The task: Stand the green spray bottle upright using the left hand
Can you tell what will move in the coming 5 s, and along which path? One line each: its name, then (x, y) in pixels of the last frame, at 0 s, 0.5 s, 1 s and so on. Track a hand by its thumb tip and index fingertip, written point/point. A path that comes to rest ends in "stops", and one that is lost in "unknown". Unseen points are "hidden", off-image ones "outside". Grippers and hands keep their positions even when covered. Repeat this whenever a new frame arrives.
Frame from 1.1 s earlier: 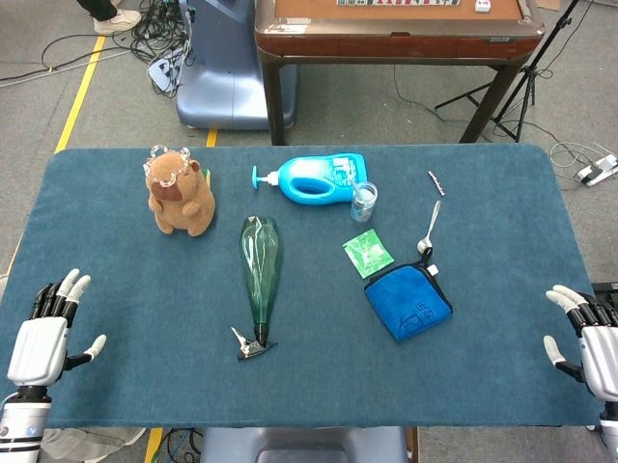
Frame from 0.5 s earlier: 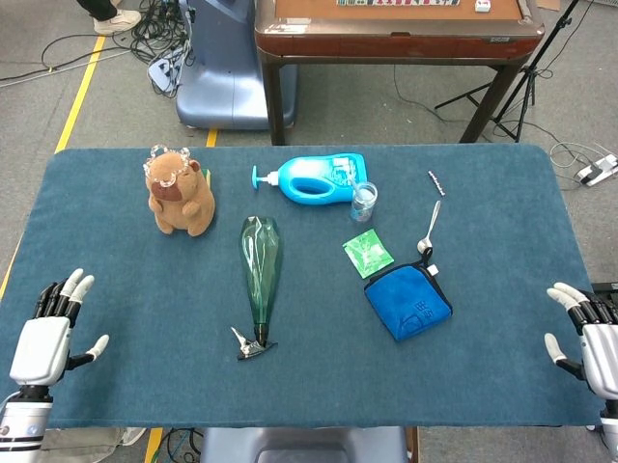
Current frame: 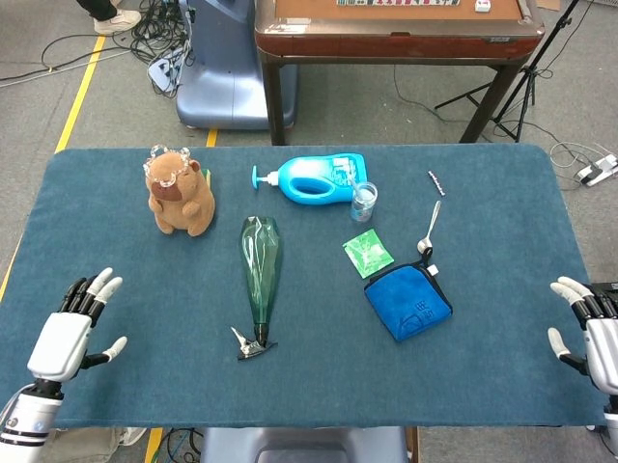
green spray bottle: (260, 280) (260, 280) (260, 280) (260, 280) (260, 280) (257, 280) (251, 281) (241, 287) (230, 292) stops
left robot hand: (125, 339)/(121, 280) (174, 341)/(189, 284) (222, 329)/(245, 275) (257, 305)/(276, 261) (274, 282)/(286, 248) (274, 264)/(281, 238) (265, 252)/(266, 232) (247, 258)/(246, 238) (231, 272)/(234, 250) (232, 299)/(256, 273) (234, 313)/(258, 295)
right robot hand: (551, 330)/(552, 286) (548, 328)/(548, 284) (542, 328)/(539, 284) (540, 329)/(537, 286) (542, 331)/(540, 287) stops

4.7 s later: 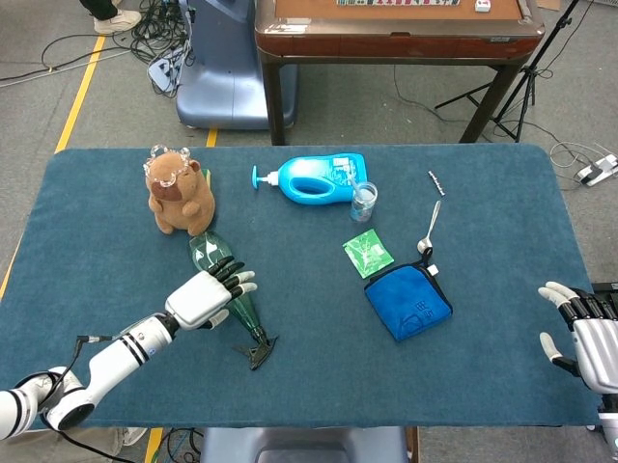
green spray bottle: (230, 290) (230, 290) (230, 290) (225, 291) (224, 293) (235, 294) (235, 278) (235, 269) (232, 263) (226, 265) (222, 270)
left robot hand: (228, 312)/(256, 287) (238, 314)/(259, 301) (243, 319)/(267, 307) (238, 318)/(258, 306) (235, 317)/(252, 303) (239, 310)/(256, 285) (244, 289)/(250, 258) (240, 268)/(234, 234) (238, 267)/(233, 232) (232, 275)/(236, 237) (229, 284)/(228, 231)

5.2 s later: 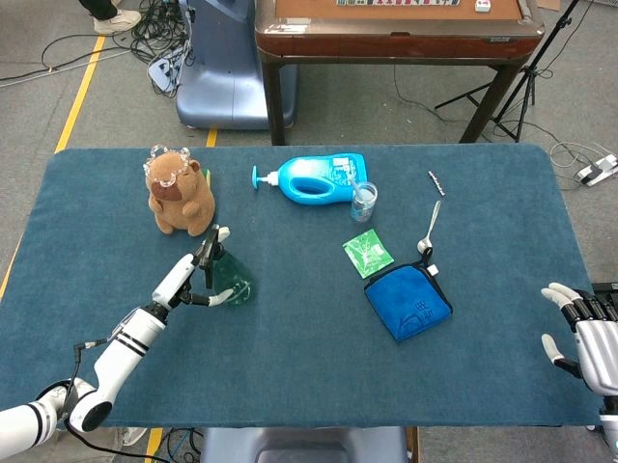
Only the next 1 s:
left robot hand: (232, 291)/(228, 231) (222, 301)/(221, 240) (183, 293)/(174, 234)

